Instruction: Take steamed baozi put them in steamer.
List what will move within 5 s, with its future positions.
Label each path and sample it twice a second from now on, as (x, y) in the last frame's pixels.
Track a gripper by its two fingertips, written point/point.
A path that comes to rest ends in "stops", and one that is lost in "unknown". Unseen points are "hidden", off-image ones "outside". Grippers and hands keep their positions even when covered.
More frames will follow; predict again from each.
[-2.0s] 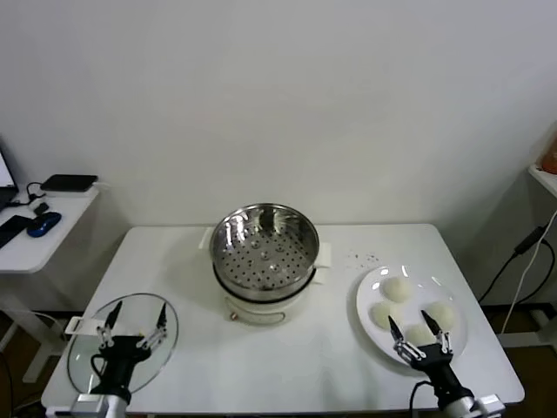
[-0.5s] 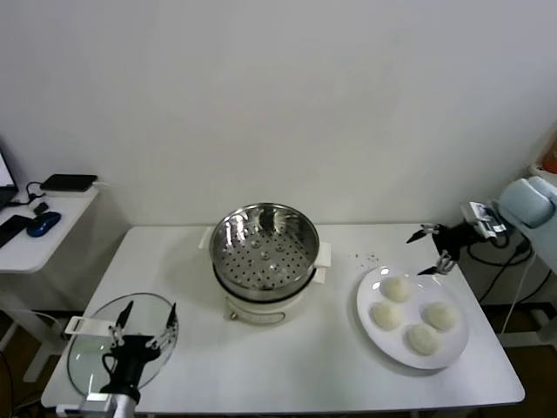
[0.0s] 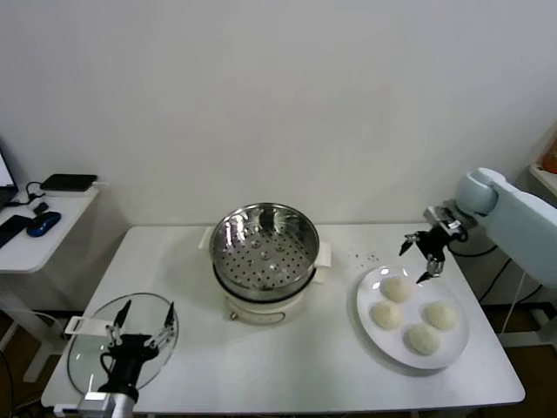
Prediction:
white baozi: (397, 288) (397, 288) (397, 288) (397, 288) (396, 288) (395, 285) (393, 267) (370, 245) (333, 235) (296, 225) (280, 225)
robot's right gripper: (401, 257)/(417, 284) (395, 267)/(410, 293) (390, 271)/(405, 297) (389, 274)/(404, 300) (390, 278)/(404, 301) (391, 278)/(402, 297) (389, 260)/(403, 279) (359, 219)/(380, 235) (303, 204)/(329, 214) (271, 215)/(297, 220) (269, 224)/(294, 228)

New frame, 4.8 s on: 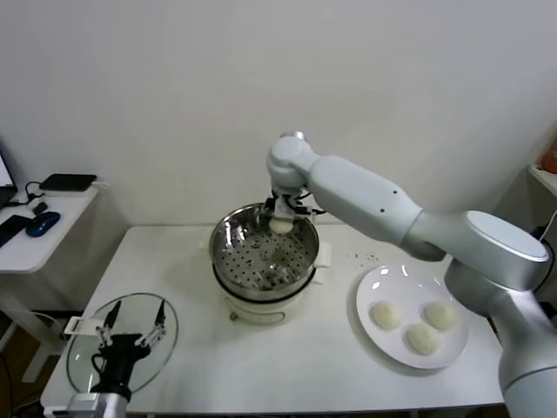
white baozi: (281, 223) (278, 229) (271, 232) stops
robot's right gripper: (270, 221)/(295, 225) (267, 225)/(292, 230) (260, 227)/(284, 232) (256, 229)/(284, 235) (258, 225)/(288, 231) (269, 213)/(300, 220) (314, 204)/(341, 224) (373, 231)/(390, 259) (387, 274)/(400, 302) (384, 295)/(397, 323) (381, 300)/(394, 329)

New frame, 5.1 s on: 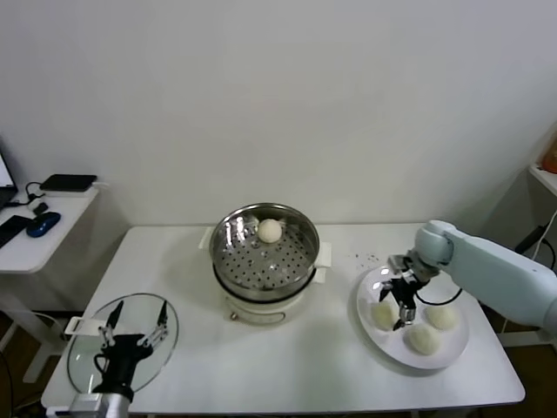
white baozi: (386, 314) (386, 314) (384, 302) (367, 282) (328, 253) (290, 223) (255, 241) (244, 248) (239, 252) (240, 255) (240, 257)
robot's left gripper: (121, 298)/(163, 298) (121, 299)/(163, 298) (120, 298)/(163, 298) (120, 296)/(162, 296) (119, 291)/(162, 290) (119, 282)/(162, 282) (114, 283)/(159, 283) stops
robot's right gripper: (381, 300)/(393, 329) (381, 302)/(392, 327) (381, 299)/(391, 321) (373, 266)/(382, 287) (344, 219)/(350, 240) (288, 213)/(293, 234) (253, 233)/(258, 253) (239, 241)/(243, 261) (238, 241)/(242, 261) (240, 238)/(245, 264) (250, 231)/(258, 257)

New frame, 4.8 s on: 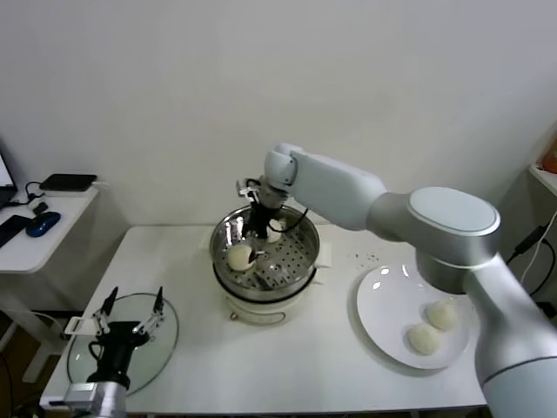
white baozi: (423, 339) (423, 339) (423, 339) (423, 339) (423, 339) (423, 339) (422, 337) (421, 336) (420, 334) (406, 308) (362, 260)
robot's right gripper: (245, 235)/(250, 261) (271, 220)/(282, 246) (347, 227)/(364, 255) (409, 268)/(429, 298) (428, 302)/(450, 333) (421, 314)/(442, 345) (413, 320)/(435, 351) (412, 323)/(433, 353) (413, 325)/(429, 347) (400, 304)/(417, 325) (356, 244)/(379, 258)

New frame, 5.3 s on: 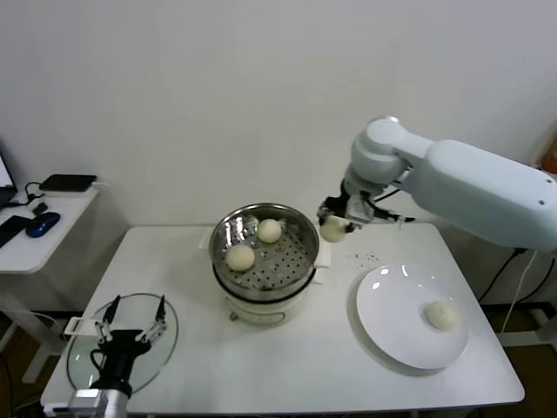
white baozi: (333, 229) (287, 239) (274, 261) (272, 273) stops
robot's left gripper: (118, 293)/(161, 293) (118, 296)/(161, 295) (120, 295)/(163, 295) (121, 296)/(163, 295) (121, 295)/(163, 295) (121, 295)/(163, 295) (120, 293)/(163, 293) (122, 291)/(165, 291) (129, 288)/(171, 290) (137, 286)/(178, 288) (138, 289)/(179, 291)
robot's right gripper: (324, 226)/(348, 235) (278, 238)/(302, 242) (264, 259)/(288, 261) (263, 272)/(286, 271) (260, 279)/(285, 276) (254, 275)/(287, 271) (262, 255)/(297, 254) (312, 225)/(341, 247) (387, 236)/(403, 265) (433, 276)/(449, 306) (440, 291)/(454, 321)

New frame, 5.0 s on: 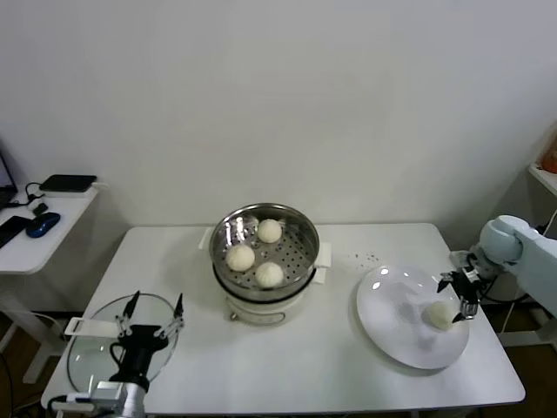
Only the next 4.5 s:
white baozi: (441, 315) (441, 315) (441, 315) (440, 313) (435, 303) (411, 269) (367, 237) (326, 235) (293, 235) (292, 247)
robot's right gripper: (440, 291)/(454, 321) (435, 295)/(448, 325) (434, 297)/(447, 327) (435, 302)/(444, 323) (437, 297)/(445, 318) (415, 263)/(423, 284) (366, 216)/(373, 236) (316, 208)/(321, 227) (292, 222)/(297, 240) (291, 234)/(294, 253)

